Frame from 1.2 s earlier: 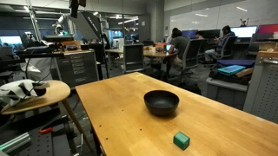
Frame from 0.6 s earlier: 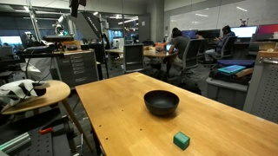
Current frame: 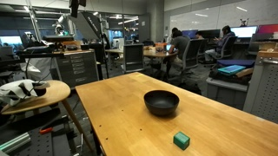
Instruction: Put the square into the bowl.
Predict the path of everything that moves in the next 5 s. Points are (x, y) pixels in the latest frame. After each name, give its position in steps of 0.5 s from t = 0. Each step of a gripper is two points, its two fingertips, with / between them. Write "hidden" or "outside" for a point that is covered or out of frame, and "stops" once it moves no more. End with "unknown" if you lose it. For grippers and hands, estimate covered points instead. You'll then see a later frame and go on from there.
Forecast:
green block: (182, 140) (182, 140) (182, 140) (182, 140) (182, 140) (182, 140) (182, 140) (182, 140) (184, 143) (187, 145) (186, 132)
gripper: (83, 4)/(75, 16) (91, 17)/(83, 26) (105, 39)/(97, 44) (116, 64)/(108, 65) (132, 93)/(122, 86) (149, 118)/(135, 107) (169, 138)/(151, 124) (186, 147)/(165, 133) (195, 150)/(177, 139) (194, 150)/(182, 143) (188, 146)/(176, 139)

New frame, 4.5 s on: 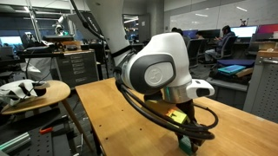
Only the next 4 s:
green block: (187, 145) (186, 131) (184, 117) (171, 97) (158, 89) (155, 98) (156, 104) stops
gripper: (194, 150)/(182, 143) (188, 145)/(176, 137) (192, 119)/(180, 115) (178, 97)/(168, 96) (162, 90)/(154, 89) (159, 99)/(152, 97) (163, 107)/(153, 105) (175, 95)/(159, 93) (175, 81)/(159, 80)

